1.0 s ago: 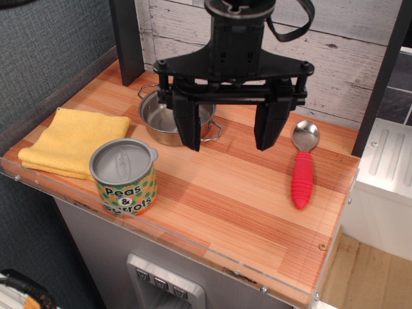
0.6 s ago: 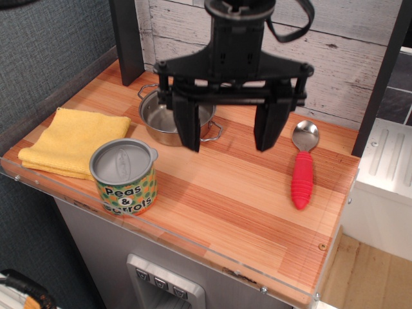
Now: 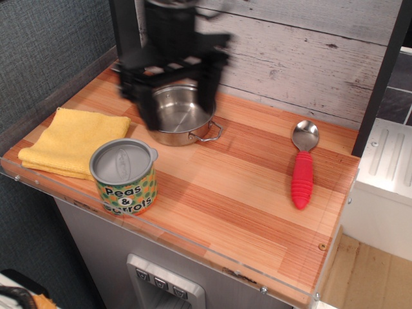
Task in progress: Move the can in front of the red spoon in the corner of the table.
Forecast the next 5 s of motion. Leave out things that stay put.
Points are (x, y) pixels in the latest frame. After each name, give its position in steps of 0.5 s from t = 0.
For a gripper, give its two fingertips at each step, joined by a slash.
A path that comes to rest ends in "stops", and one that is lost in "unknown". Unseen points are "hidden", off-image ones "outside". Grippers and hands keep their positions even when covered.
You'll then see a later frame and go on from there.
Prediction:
peas and carrots can: (125, 176) (125, 176) (125, 176) (137, 179) (149, 182) (183, 197) (218, 212) (246, 220) (264, 219) stops
black robot gripper: (155, 129)/(209, 112) (107, 127)/(140, 100) (79, 151)/(109, 120) (94, 164)/(123, 133) (109, 178)/(138, 145) (143, 196)/(172, 162) (176, 214)/(207, 178) (204, 220)/(232, 183) (221, 214)/(248, 180) (187, 168)/(224, 141) (158, 100)/(207, 87)

